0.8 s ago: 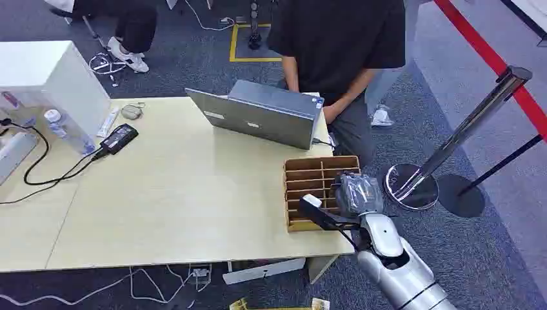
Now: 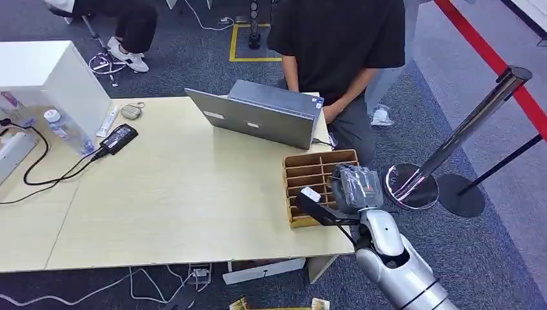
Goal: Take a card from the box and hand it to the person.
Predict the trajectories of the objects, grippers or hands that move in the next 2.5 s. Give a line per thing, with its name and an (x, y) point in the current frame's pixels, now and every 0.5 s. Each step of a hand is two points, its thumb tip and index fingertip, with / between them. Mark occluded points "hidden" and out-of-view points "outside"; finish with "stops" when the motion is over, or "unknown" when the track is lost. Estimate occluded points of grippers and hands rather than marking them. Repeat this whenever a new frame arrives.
plastic-wrapped robot hand: (334, 181)/(339, 172) (341, 154)/(348, 144) (349, 128)/(358, 116) (356, 119)/(366, 108) (358, 124)/(368, 114) (357, 125)/(367, 116)

